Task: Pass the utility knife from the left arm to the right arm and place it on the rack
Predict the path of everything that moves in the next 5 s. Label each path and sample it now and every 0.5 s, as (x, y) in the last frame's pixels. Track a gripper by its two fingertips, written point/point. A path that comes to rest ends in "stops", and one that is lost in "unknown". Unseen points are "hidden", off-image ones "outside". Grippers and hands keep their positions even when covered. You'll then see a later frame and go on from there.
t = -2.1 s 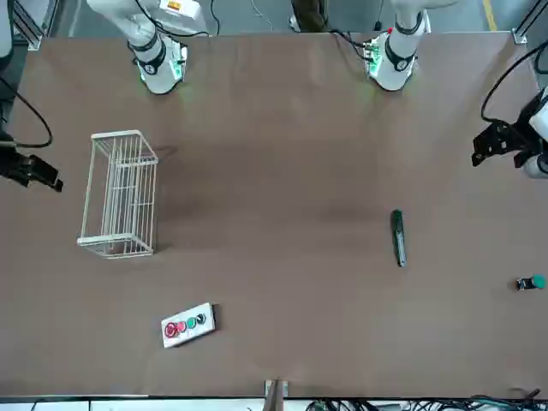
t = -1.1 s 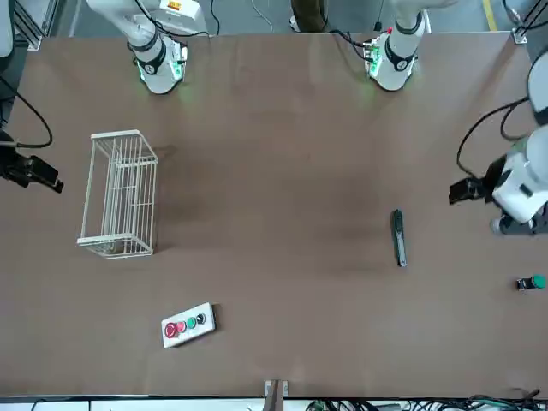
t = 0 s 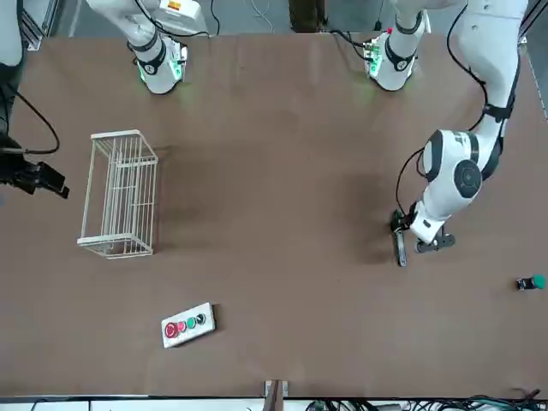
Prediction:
dark green utility knife: (399, 238) (399, 238) (399, 238) (399, 238) (399, 238) (399, 238) (399, 239) (395, 244) (378, 244) (331, 227) (291, 201)
left gripper: (67, 197)/(32, 193) (66, 200)/(31, 196) (67, 200)/(31, 198) (66, 195)/(30, 192) (60, 192)/(23, 188) (57, 191)/(19, 188) (56, 190)/(18, 189) (68, 185)/(29, 190) (89, 177)/(50, 192) (139, 158)/(108, 191) (185, 143)/(163, 186)
right gripper: (393, 230)/(412, 230) (390, 232)/(409, 233) (390, 235)/(408, 236) (392, 239)/(407, 240) (394, 241)/(406, 242) (395, 243)/(405, 243) (396, 246)/(405, 245) (394, 255)/(403, 252) (382, 258)/(391, 252) (338, 241)/(346, 233) (300, 215)/(307, 206)

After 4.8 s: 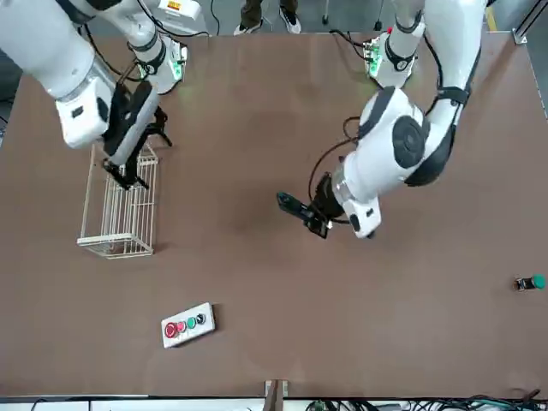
dark green utility knife: (301, 212) (278, 186) (260, 165) (262, 160) stops
left gripper: (170, 145)/(146, 187) (209, 141)/(190, 183) (241, 140)/(227, 178) (249, 144)/(237, 173) (250, 143)/(241, 167) (251, 142)/(244, 160) stops
right gripper: (309, 224)/(316, 216) (286, 200)/(293, 192) (269, 179)/(275, 171) (271, 174)/(277, 166) (271, 173)/(277, 166) (271, 173)/(277, 165) (271, 172)/(278, 164) (272, 171)/(279, 163) (272, 170)/(279, 162) (272, 170)/(280, 162) (274, 176)/(285, 167)

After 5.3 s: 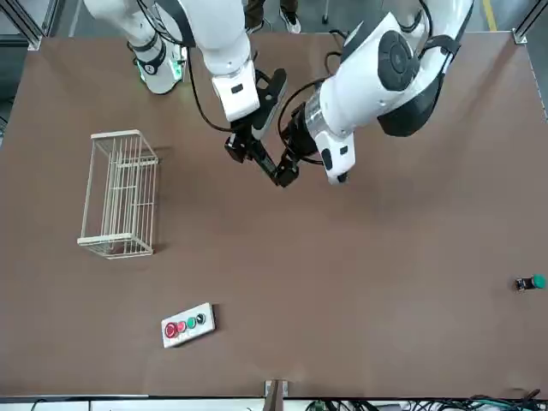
dark green utility knife: (261, 158) (232, 171) (173, 179) (122, 180) (103, 180) (107, 188) (109, 195) (110, 197) (114, 199) (116, 197) (116, 194)
left gripper: (253, 144)/(245, 158) (225, 155)/(217, 164) (168, 159)/(160, 167) (118, 159)/(109, 166) (101, 161)/(91, 167) (105, 170)/(95, 175) (108, 177)/(97, 181) (112, 177)/(102, 180) (118, 181)/(108, 183) (122, 180)/(110, 182) (123, 174)/(102, 176)
right gripper: (276, 181)/(289, 171) (329, 198)/(345, 193) (394, 206)/(409, 203) (432, 199)/(446, 193) (454, 186)/(472, 177) (469, 152)/(511, 144) (471, 137)/(513, 132) (465, 137)/(506, 133) (460, 136)/(501, 133) stops

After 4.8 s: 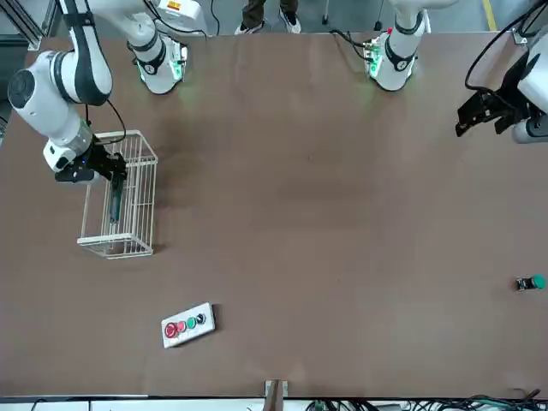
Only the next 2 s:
left gripper: (125, 178)/(110, 180) (119, 168)/(89, 171) (93, 165)/(60, 166) (67, 162)/(30, 161) (51, 160)/(13, 158)

